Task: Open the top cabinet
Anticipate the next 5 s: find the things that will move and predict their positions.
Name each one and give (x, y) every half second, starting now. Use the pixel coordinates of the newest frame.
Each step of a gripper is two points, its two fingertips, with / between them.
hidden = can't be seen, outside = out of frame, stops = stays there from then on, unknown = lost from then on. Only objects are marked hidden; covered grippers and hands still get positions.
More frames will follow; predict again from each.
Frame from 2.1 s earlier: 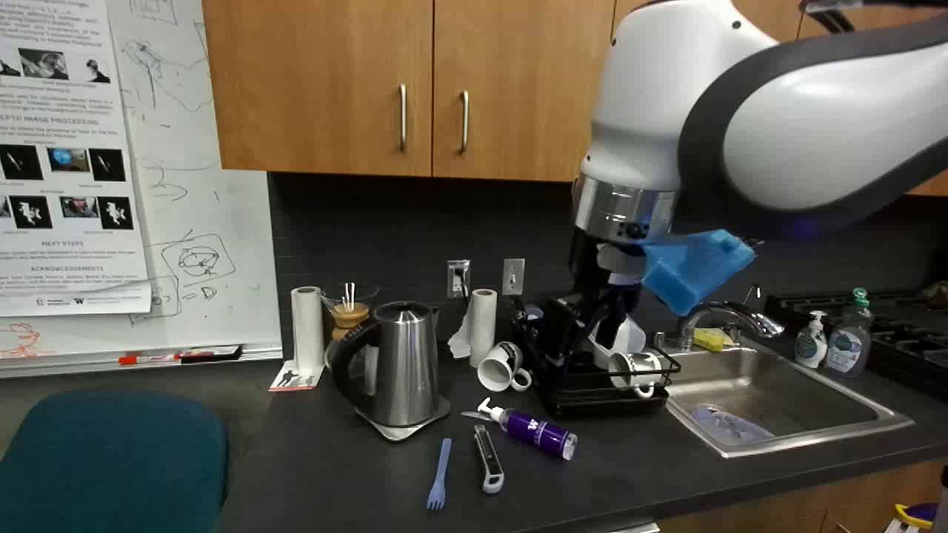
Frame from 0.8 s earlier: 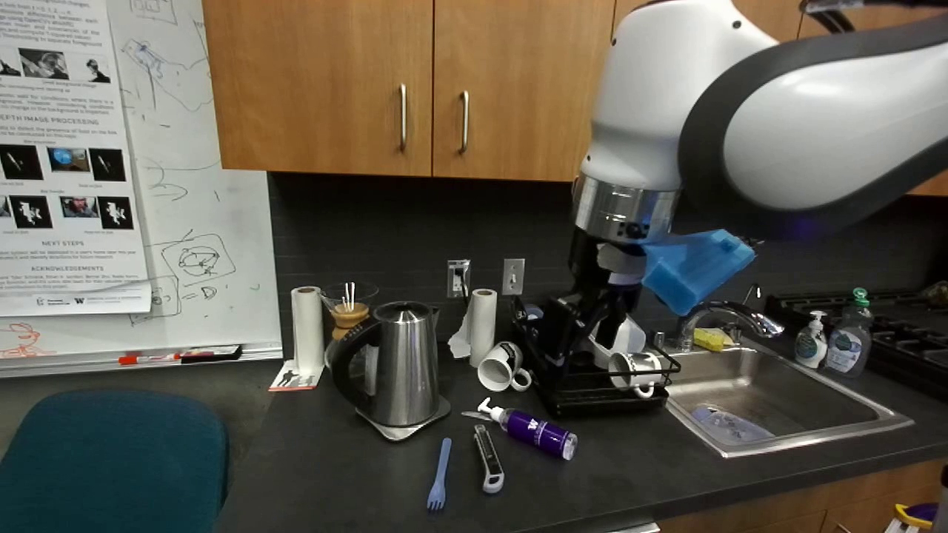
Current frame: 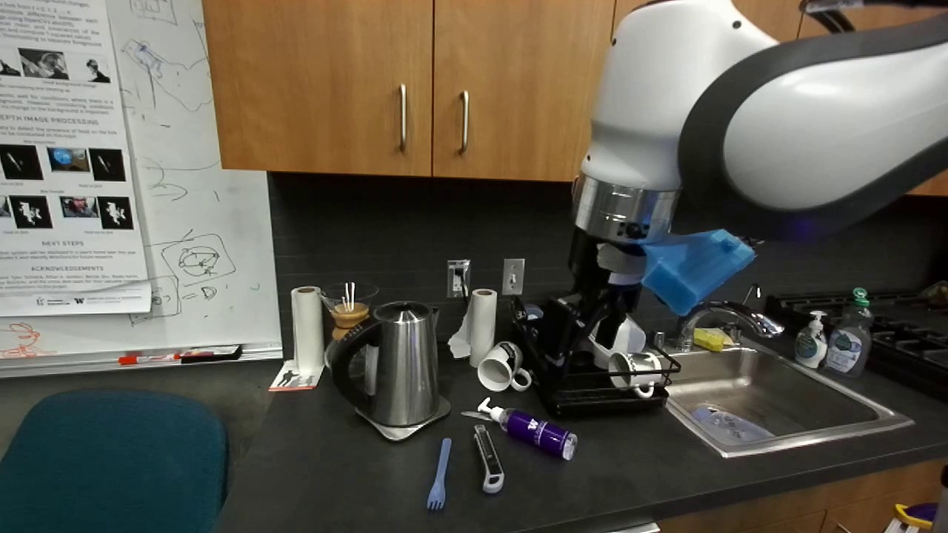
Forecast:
black two-finger gripper: (551, 364)/(600, 343) (537, 357)/(587, 341) (504, 335)/(554, 333) (482, 293)/(533, 301) (447, 249)/(502, 257) (414, 201)/(471, 208) (420, 191)/(478, 194) (418, 156)/(477, 159) (412, 139)/(471, 142) stops

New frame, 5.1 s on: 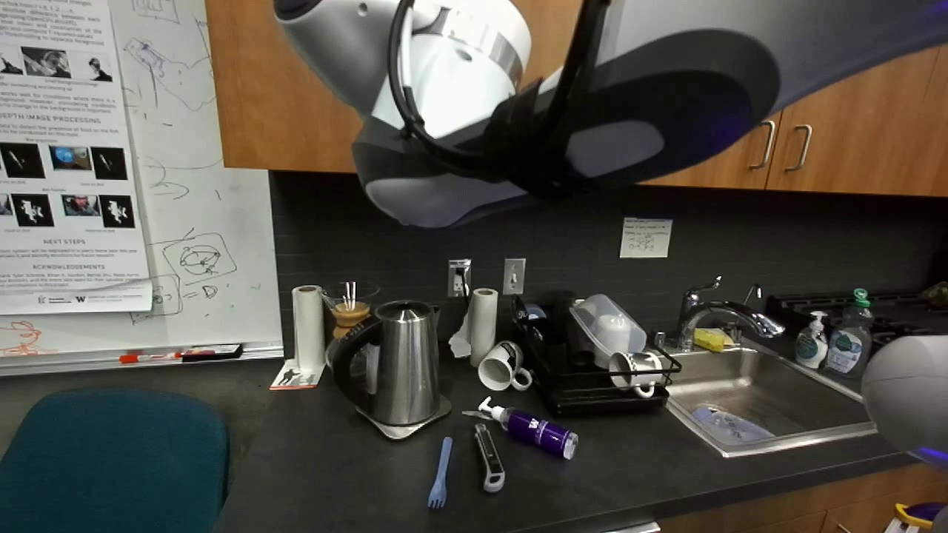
black two-finger gripper: (412, 139)/(471, 142) (412, 140)/(471, 143) (413, 144)/(472, 147) (433, 168)/(489, 173) (480, 181)/(532, 185) (495, 168)/(545, 174) (476, 158)/(525, 162) (457, 149)/(506, 152) (445, 144)/(492, 147) stops

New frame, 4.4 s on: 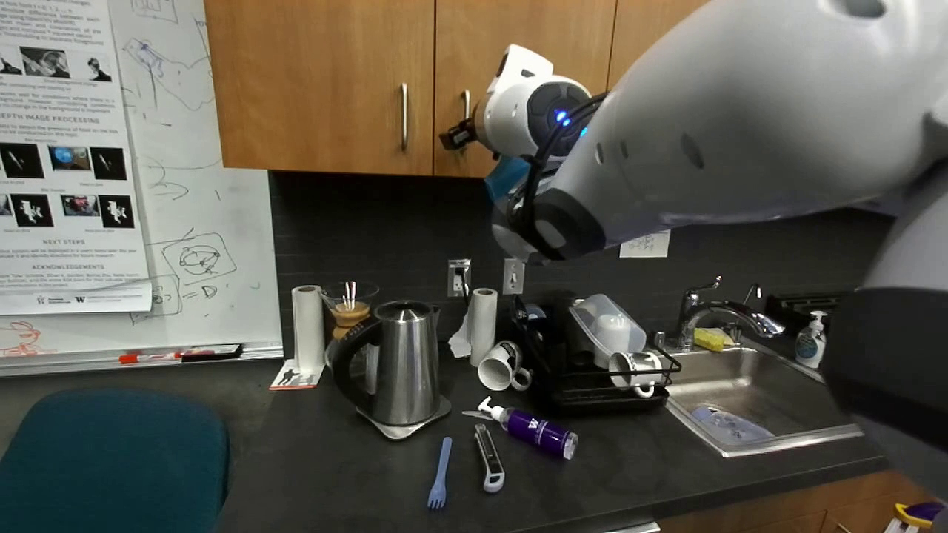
wooden cabinet door with metal handle: (521, 87) (521, 87) (521, 87) (521, 87) (521, 87) (522, 87) (524, 87) (525, 87) (528, 87) (539, 87) (559, 87)
black two-finger gripper: (441, 142)/(487, 145) (440, 141)/(486, 144) (439, 139)/(484, 142) (439, 138)/(483, 141) (444, 138)/(478, 140) (451, 138)/(470, 139) (453, 139)/(467, 139) (454, 139)/(467, 139) (459, 138)/(473, 138) (475, 138)/(488, 138) (500, 140)/(513, 140)

